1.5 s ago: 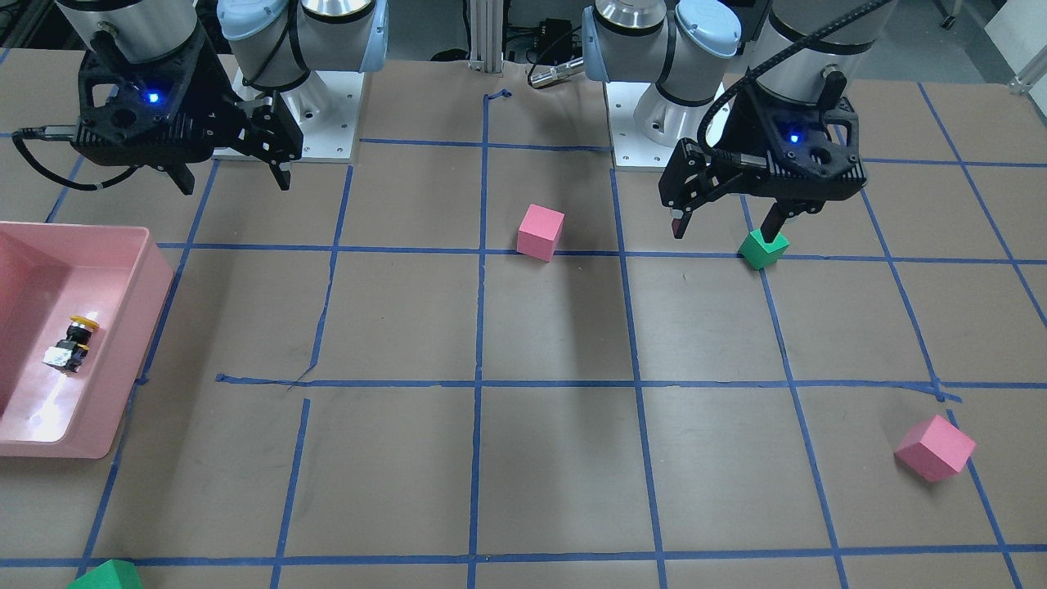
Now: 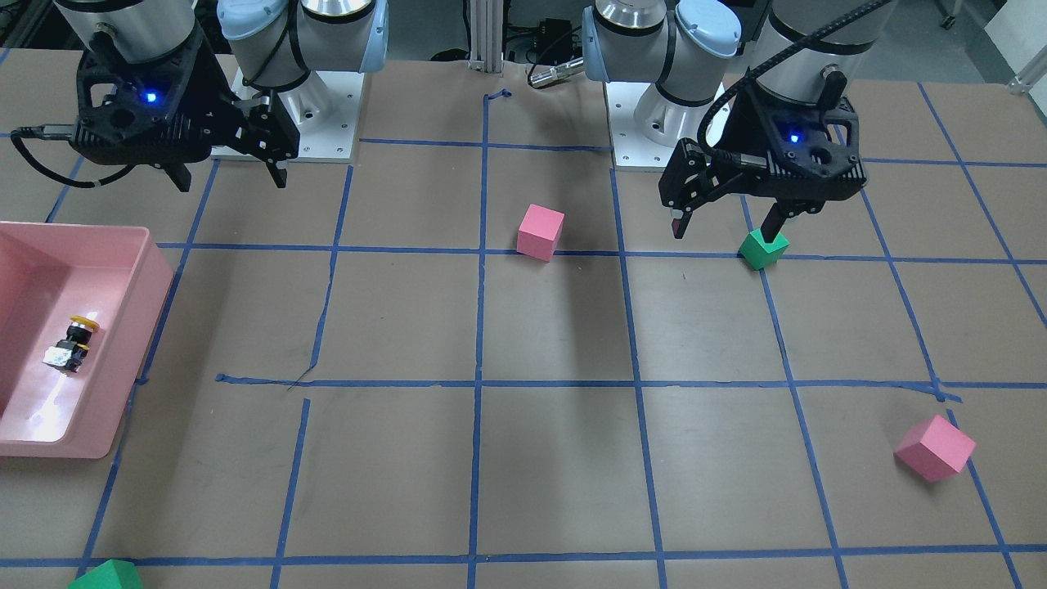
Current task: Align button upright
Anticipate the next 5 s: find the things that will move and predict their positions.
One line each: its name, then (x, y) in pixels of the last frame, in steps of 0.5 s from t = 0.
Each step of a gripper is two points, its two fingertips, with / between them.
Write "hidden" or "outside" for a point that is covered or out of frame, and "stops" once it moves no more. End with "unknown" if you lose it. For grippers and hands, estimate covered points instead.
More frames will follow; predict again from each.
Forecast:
yellow-capped push button: (70, 344) (70, 344) (70, 344) (70, 344) (70, 344) (70, 344) (70, 344) (61, 341) (37, 336) (13, 331) (105, 363)
robot's right gripper: (278, 186)/(191, 189) (169, 208)/(81, 197) (84, 264)/(16, 242) (80, 302)/(19, 278) (73, 322)/(14, 298) (69, 340)/(10, 321) (88, 346)/(31, 329) (101, 342)/(52, 328) (82, 337)/(58, 330) (37, 322)/(16, 316) (26, 322)/outside

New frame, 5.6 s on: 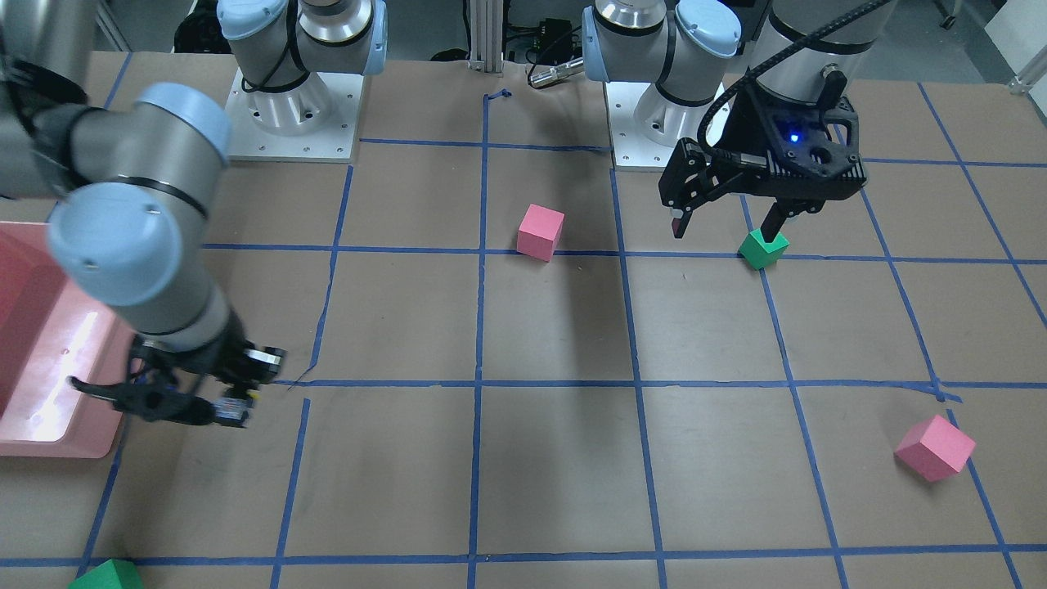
yellow-capped push button: (232, 407) (331, 420) (429, 433) (488, 434) (501, 428) stops
robot's left gripper: (761, 236)/(680, 234) (761, 236)/(680, 234) (761, 236)/(680, 234) (760, 236)/(679, 234) (759, 237)/(678, 234) (748, 239)/(669, 237) (708, 283)/(634, 281) (648, 308)/(581, 306) (593, 343)/(531, 341) (559, 378)/(501, 375) (544, 400)/(486, 396)
robot's right gripper: (247, 378)/(223, 373) (395, 415)/(373, 413) (478, 419)/(458, 418) (508, 409)/(487, 408) (513, 406)/(492, 406) (522, 396)/(466, 396) (446, 340)/(378, 340) (326, 245)/(246, 247) (318, 216)/(238, 218) (319, 201)/(238, 205) (310, 203)/(228, 204)

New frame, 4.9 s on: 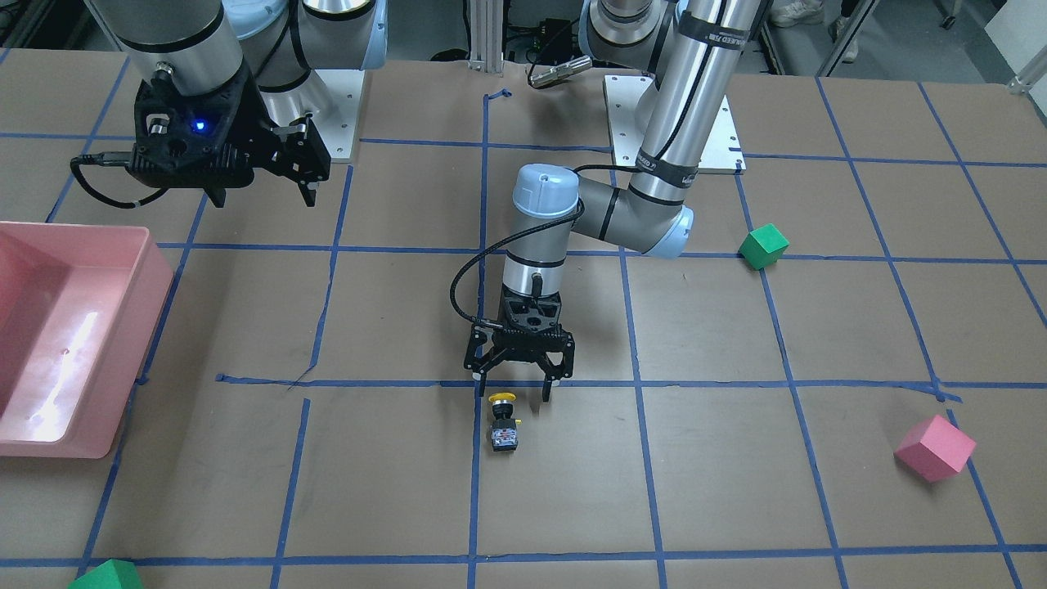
yellow-capped push button: (504, 422) (504, 422) (504, 422) (501, 413) (496, 395) (491, 378) (486, 377) (482, 376) (478, 375) (478, 387) (476, 385)
robot's left gripper: (545, 399)/(487, 395) (536, 401)/(478, 396) (522, 406)/(487, 403) (512, 415)/(484, 412) (511, 399)/(482, 401) (495, 356)/(470, 365) (486, 358)/(465, 371) (487, 360)/(467, 374) (481, 353)/(461, 368) (486, 352)/(454, 377) (513, 330)/(464, 363)

